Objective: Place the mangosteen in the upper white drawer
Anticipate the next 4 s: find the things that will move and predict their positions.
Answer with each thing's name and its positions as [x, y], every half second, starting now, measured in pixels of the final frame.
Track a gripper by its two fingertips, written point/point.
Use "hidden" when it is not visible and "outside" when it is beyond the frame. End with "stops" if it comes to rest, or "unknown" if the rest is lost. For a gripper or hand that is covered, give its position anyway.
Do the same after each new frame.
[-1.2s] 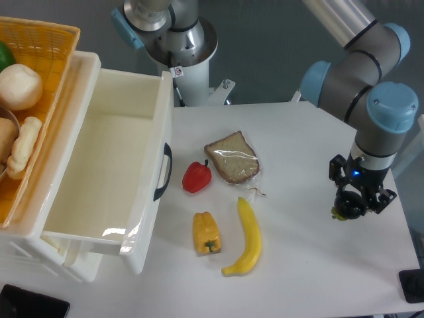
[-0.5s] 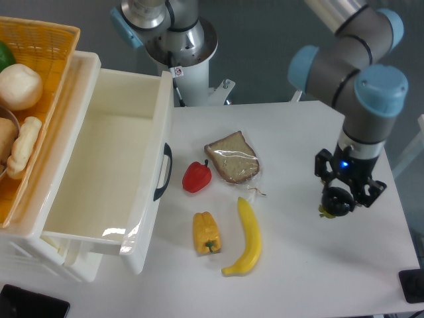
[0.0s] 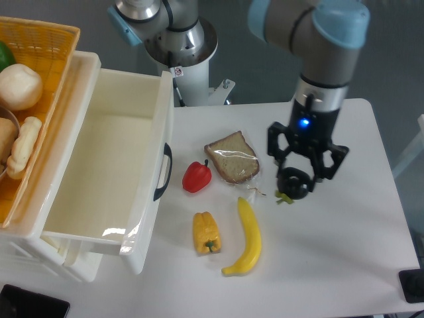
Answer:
dark purple mangosteen: [293, 184] [211, 168] [156, 157] [136, 154] [116, 150] [124, 167] [125, 185] [121, 187] [121, 184]
gripper: [300, 183]/[293, 180] [220, 167]/[212, 164] [149, 161]/[142, 157] [125, 152]/[119, 146] [127, 155]/[119, 144] [132, 161]/[109, 131] [149, 157]/[120, 130] [237, 156]/[197, 136] [304, 175]/[266, 156]

